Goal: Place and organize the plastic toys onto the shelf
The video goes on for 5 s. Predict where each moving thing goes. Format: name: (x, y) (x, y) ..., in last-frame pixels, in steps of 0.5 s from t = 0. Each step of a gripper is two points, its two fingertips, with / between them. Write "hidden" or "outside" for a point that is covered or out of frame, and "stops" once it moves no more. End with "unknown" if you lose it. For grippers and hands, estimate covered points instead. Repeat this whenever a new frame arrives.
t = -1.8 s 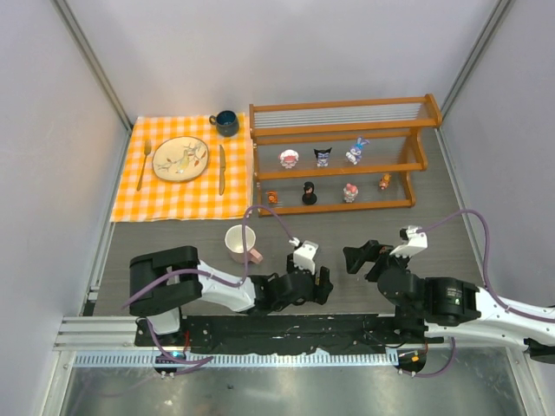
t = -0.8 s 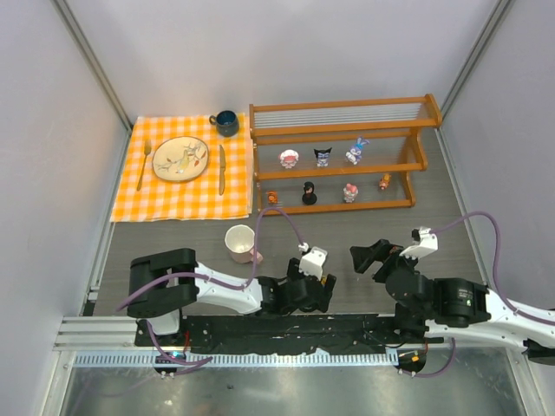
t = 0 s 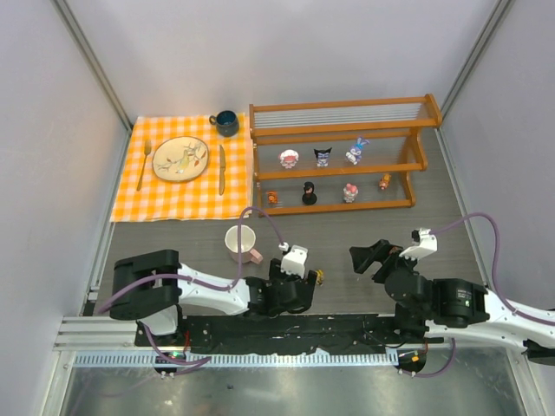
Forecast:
yellow toy figure: (317, 278) (317, 278) (317, 278) (317, 278) (317, 278) (315, 278) (315, 278) (324, 269) (332, 261) hidden hidden
robot's left gripper: (288, 280)/(312, 288) (284, 286)/(307, 295) (282, 286)/(305, 296) (282, 286)/(305, 295) (279, 285)/(302, 295) (278, 285)/(301, 295) (278, 285)/(301, 295) (278, 285)/(301, 294) (278, 279)/(301, 288) (268, 268)/(292, 275) (260, 261)/(286, 268)
robot's right gripper: (351, 249)/(378, 255) (327, 260)/(353, 266) (322, 268)/(342, 277) (316, 266)/(335, 278) (305, 265)/(322, 276) (308, 271)/(319, 278) (311, 273)/(318, 277) (322, 266)/(330, 269) (335, 250)/(345, 251) (363, 216)/(375, 218) (385, 181)/(396, 183)

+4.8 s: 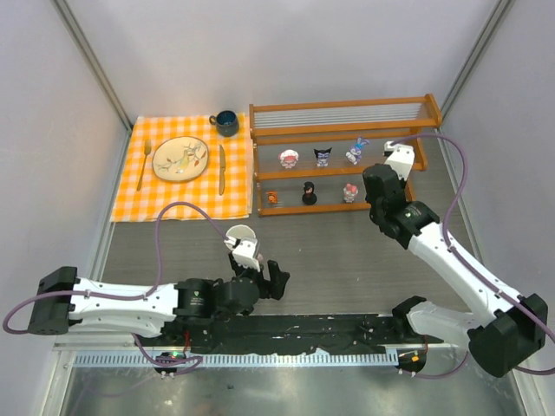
robot's left gripper: (263, 265)/(288, 272) (253, 248)/(280, 254) (254, 237)/(281, 243) (255, 233)/(281, 239) (256, 233)/(282, 238) (258, 231)/(283, 235) (258, 231)/(284, 235) (259, 230)/(284, 235) (260, 230)/(285, 234) (248, 232)/(275, 234) (227, 233)/(255, 232)
robot's right gripper: (379, 186)/(390, 189) (395, 160)/(406, 162) (388, 158)/(399, 158) (390, 155)/(400, 154) (393, 151)/(404, 150) (392, 150)/(402, 148) (383, 152)/(408, 149) (384, 150)/(413, 148) (389, 148)/(422, 149) (397, 164)/(430, 175) (382, 183)/(408, 196)

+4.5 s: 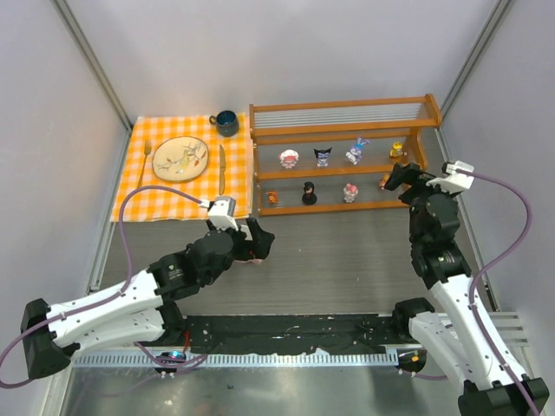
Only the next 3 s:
robot's left gripper: (246, 233)/(272, 234) (222, 232)/(250, 231) (196, 239)/(224, 236) (195, 247)/(222, 245) (194, 247)/(222, 244) (190, 245)/(217, 242) (188, 247)/(215, 242)
robot's right gripper: (397, 165)/(429, 177) (381, 185)/(407, 199) (371, 201)/(392, 216) (375, 217)/(396, 236) (394, 232)/(413, 257) (356, 237)/(375, 250) (344, 249)/(363, 259)

